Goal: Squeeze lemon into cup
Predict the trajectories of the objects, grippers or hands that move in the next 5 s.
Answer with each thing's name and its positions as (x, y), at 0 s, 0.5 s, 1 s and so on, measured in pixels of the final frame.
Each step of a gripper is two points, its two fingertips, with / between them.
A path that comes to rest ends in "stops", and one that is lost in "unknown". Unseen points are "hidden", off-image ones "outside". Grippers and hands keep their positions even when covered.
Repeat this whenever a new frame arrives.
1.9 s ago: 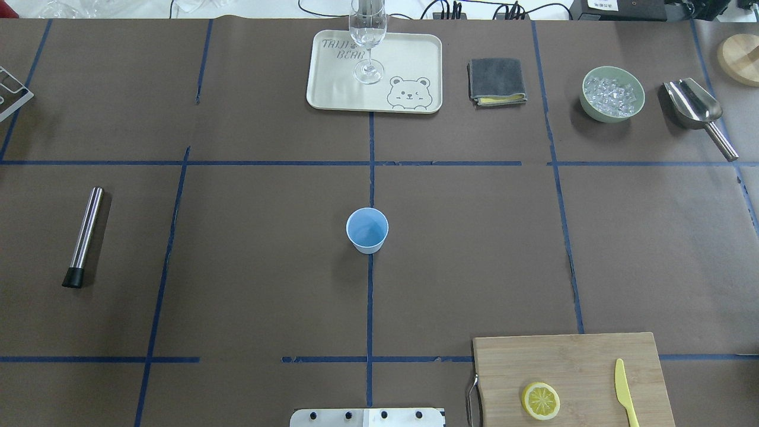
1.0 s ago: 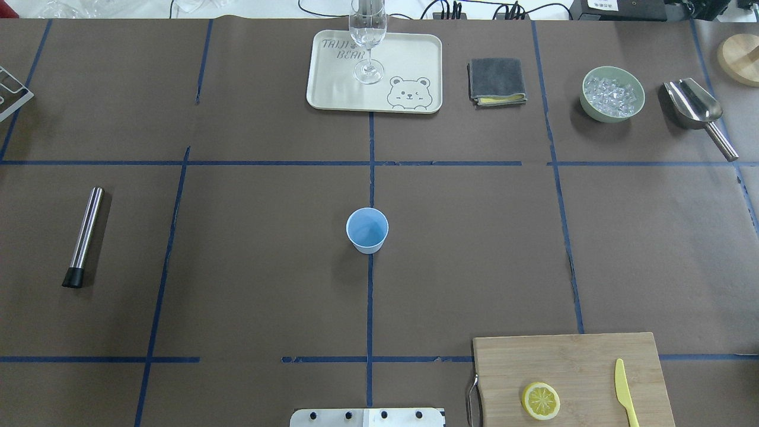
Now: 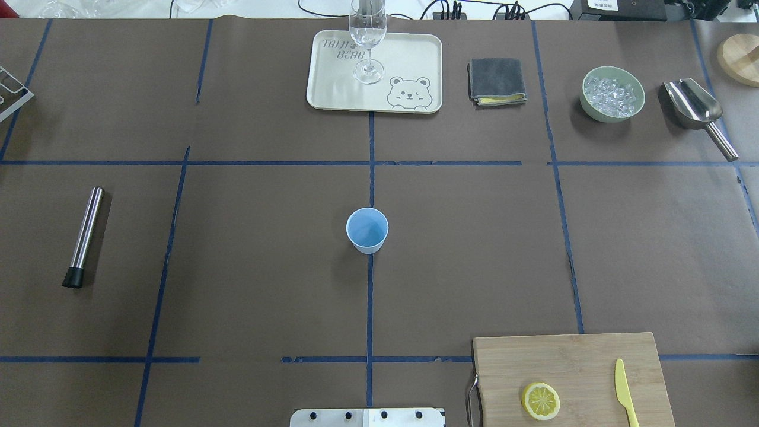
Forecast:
robot's right gripper: outside outside (752, 208)/outside (653, 242)/(693, 236) (566, 311)/(611, 311) (540, 372)/(588, 374) (535, 403)/(583, 405) (527, 406)/(575, 408) (523, 406)/(571, 408) (523, 403)/(570, 405) (508, 397)/(556, 399)

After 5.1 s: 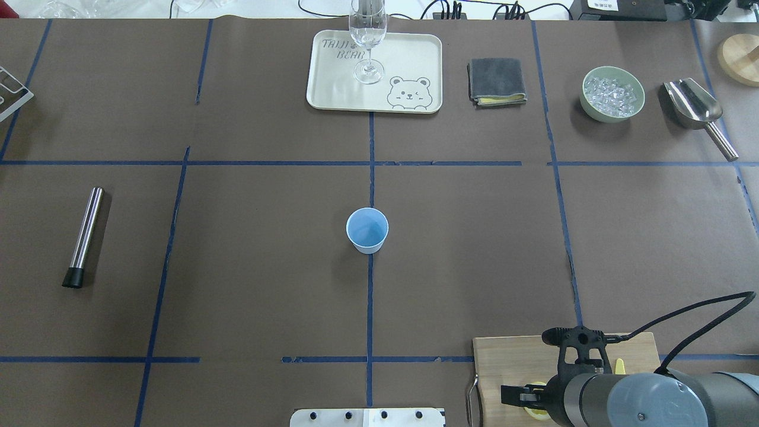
lemon slice: (542, 401) (542, 401) (542, 401) (542, 401) (543, 402) (553, 402) (534, 375) (479, 325) (403, 264) (371, 235) (370, 231)
robot's right gripper: (509, 394)/(556, 397) (515, 392)/(561, 395) (519, 392)/(556, 395) (522, 392)/(555, 394) (524, 393)/(553, 395) (538, 392)/(560, 394) (526, 369)/(548, 372) (463, 314)/(484, 319) (389, 250)/(411, 258) (360, 221)/(382, 229) (363, 221)/(385, 230)

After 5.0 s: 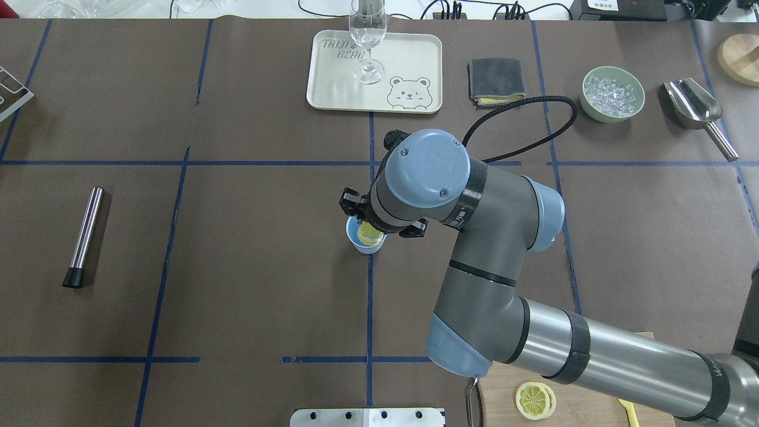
robot's left gripper: outside outside outside outside outside outside outside/(21, 208) (45, 205)/(81, 206) (69, 208)/(106, 210) (78, 208)/(110, 211) (95, 205)/(107, 207)
robot's right gripper: (363, 221)/(385, 230) (364, 223)/(386, 232) (360, 222)/(383, 231) (354, 220)/(388, 233) (350, 219)/(391, 235) (391, 217)/(436, 233) (454, 213)/(502, 226) (482, 213)/(530, 221) stops

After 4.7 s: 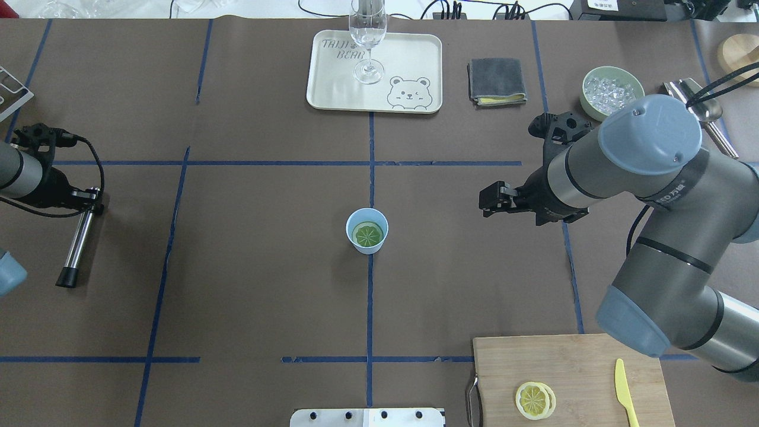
steel muddler with black tip: (79, 238) (99, 223) (158, 207) (248, 188) (315, 159) (341, 150) (346, 170) (355, 178) (363, 186) (366, 196) (366, 203)
robot's left gripper: (87, 209)/(105, 210) (104, 197)/(116, 199) (157, 168)/(168, 172) (269, 158)/(282, 165) (324, 113)/(339, 120) (347, 100)/(362, 107) (339, 132)/(356, 137) (360, 144)/(377, 148) (358, 152)/(374, 156) (359, 168)/(375, 172) (359, 176)/(374, 180)
robot's right gripper: (486, 213)/(534, 221) (486, 214)/(533, 222) (495, 215)/(543, 223) (520, 213)/(567, 219) (543, 207)/(590, 213) (555, 205)/(603, 212) stops

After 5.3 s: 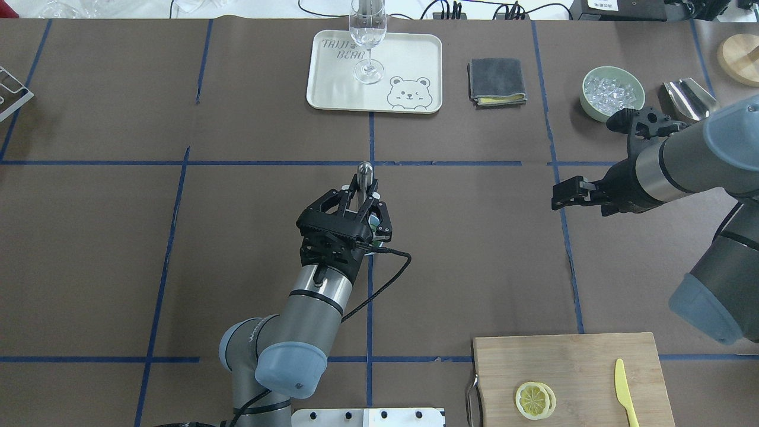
steel muddler with black tip: (366, 204) (367, 200) (372, 173) (320, 172) (268, 171) (202, 178) (116, 196) (90, 207) (87, 214) (85, 222) (85, 225)
robot's left gripper: (359, 176)/(375, 180) (363, 174)/(378, 178) (368, 137)/(386, 143) (354, 108)/(371, 115) (298, 121)/(312, 131) (201, 138)/(214, 147) (115, 159)/(127, 163) (95, 191)/(108, 191) (93, 196)/(106, 196) stops

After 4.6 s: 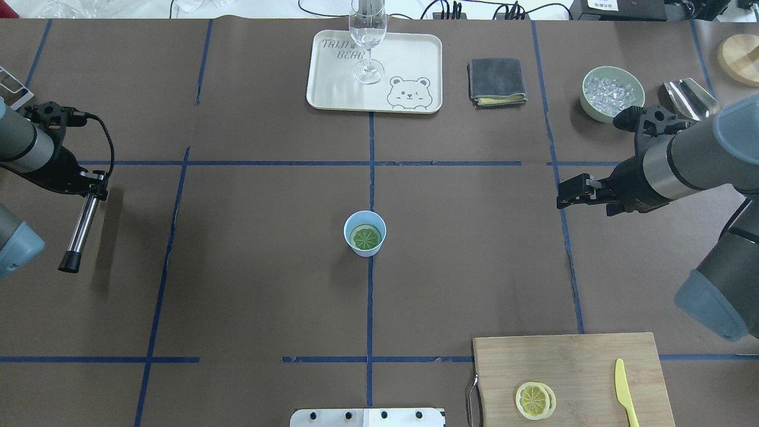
robot's left gripper: (93, 196)/(106, 197) (96, 198)/(109, 199) (98, 200)/(111, 201) (98, 200)/(111, 201) (90, 197)/(118, 199) (42, 145)/(73, 150) outside outside outside outside outside
robot's right gripper: (558, 205)/(604, 211) (558, 205)/(603, 211) (557, 204)/(602, 211) (556, 204)/(602, 211) (556, 204)/(601, 211) (597, 189)/(643, 196) (695, 172)/(743, 169) outside outside stops

